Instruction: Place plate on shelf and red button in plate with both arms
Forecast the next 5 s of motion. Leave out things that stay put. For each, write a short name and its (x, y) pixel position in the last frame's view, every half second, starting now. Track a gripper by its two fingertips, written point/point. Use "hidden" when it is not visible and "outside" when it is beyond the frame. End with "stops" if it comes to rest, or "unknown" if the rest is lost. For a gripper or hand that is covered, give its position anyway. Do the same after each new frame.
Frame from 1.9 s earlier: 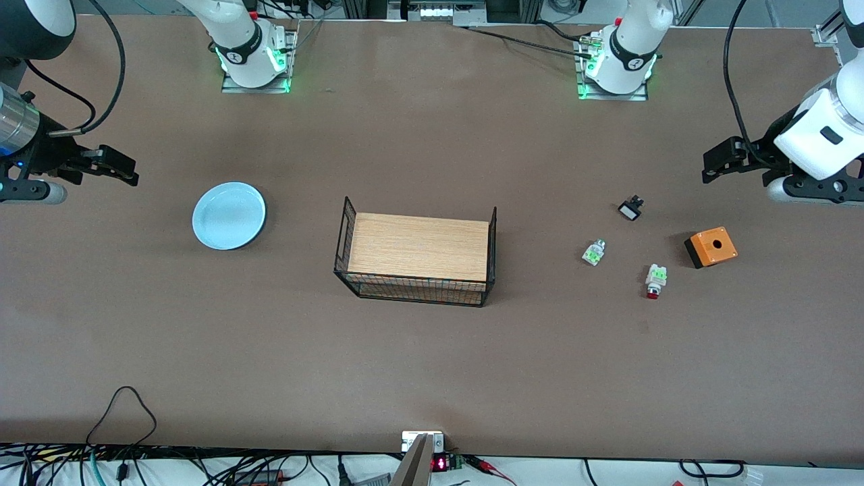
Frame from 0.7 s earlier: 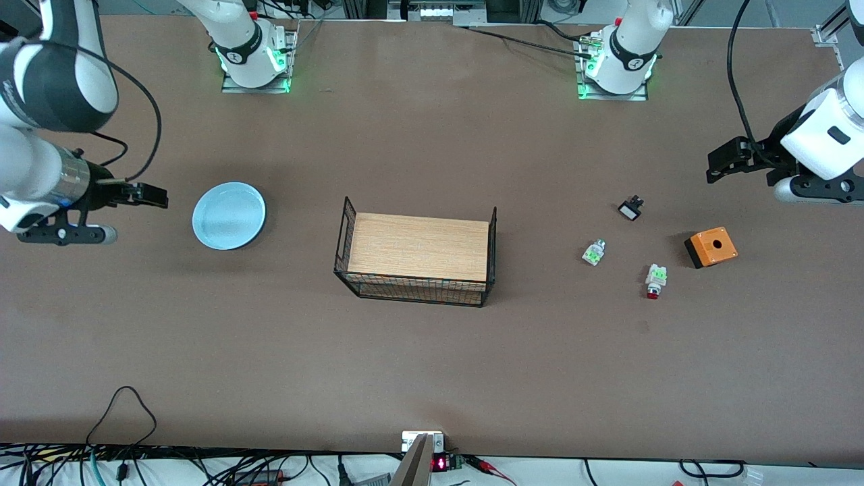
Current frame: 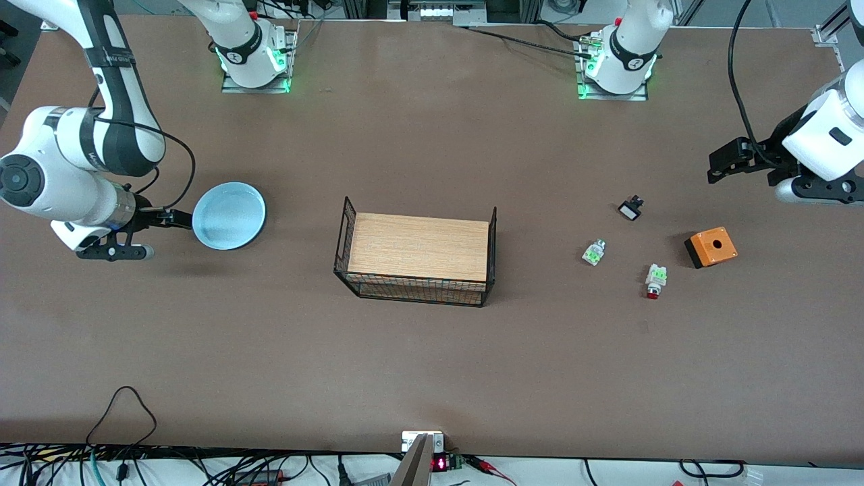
light blue plate: (228, 216) (228, 216) (228, 216) (228, 216) (233, 212) (240, 207) (231, 195) (255, 187) (319, 195) (378, 212) (402, 223)
robot's right gripper: (148, 224)/(187, 225) (166, 218)/(202, 216) (181, 215)/(212, 213) (189, 212)/(214, 211) (200, 212)/(203, 211) (205, 202)/(206, 202) (191, 181)/(192, 181) (207, 164)/(208, 165) (288, 161)/(289, 162) (358, 176)/(359, 177) (389, 178)/(389, 179)

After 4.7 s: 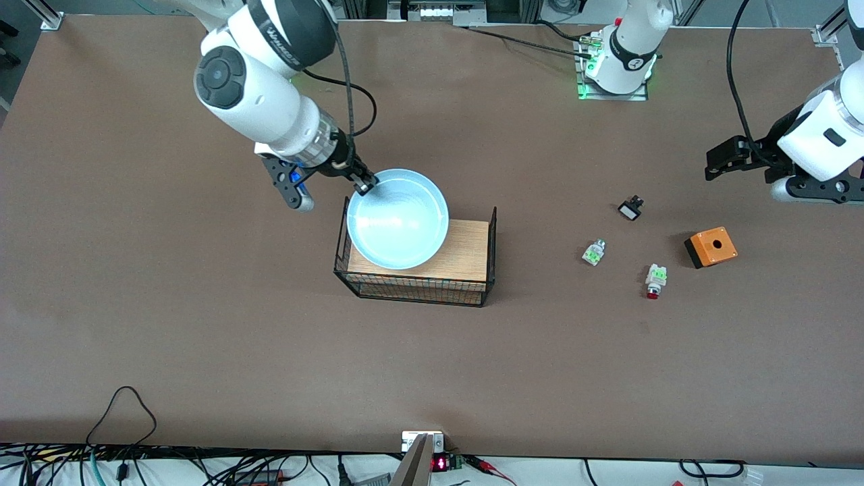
light blue plate: (397, 219) (405, 225) (412, 232) (419, 238) stops
red button with green-white body: (656, 281) (656, 281) (656, 281) (656, 281) (656, 281) (656, 281) (656, 281) hidden hidden hidden (614, 243)
robot's left gripper: (708, 175)/(763, 178) (708, 175)/(763, 178) (708, 175)/(763, 178) (707, 177)/(762, 180) (678, 206)/(727, 208) (667, 227)/(713, 230) (651, 274)/(690, 283) (638, 272)/(674, 283) (645, 276)/(660, 281) (658, 270)/(676, 276) (587, 224)/(606, 229)
robot's right gripper: (373, 181)/(374, 182) (391, 178)/(391, 179) (398, 192)/(398, 193) (389, 207)/(391, 209) (377, 201)/(393, 224) (322, 171)/(351, 200) (195, 197)/(234, 219) (64, 207)/(116, 214) (41, 190)/(94, 195) (53, 179)/(105, 183) (51, 174)/(103, 177)

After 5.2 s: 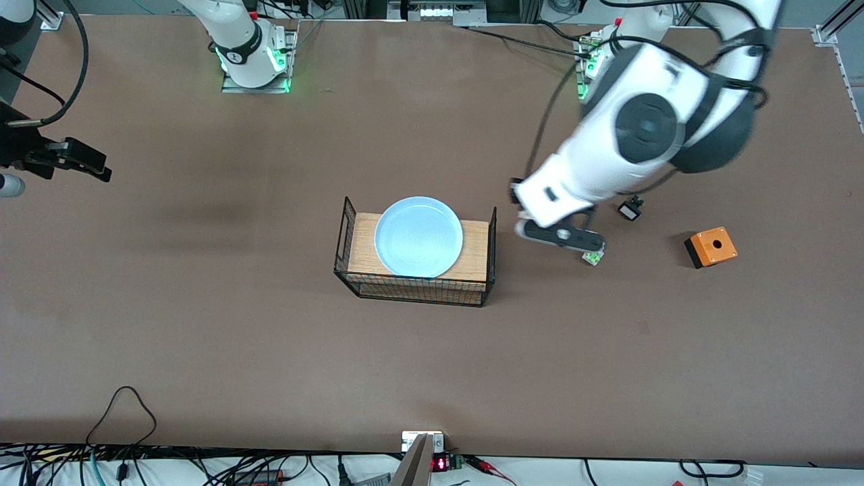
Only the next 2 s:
robot's left gripper: (521, 206)/(541, 210) (413, 212)/(432, 216) (413, 224)/(435, 228) (425, 215)/(469, 222) (564, 217)/(614, 216)

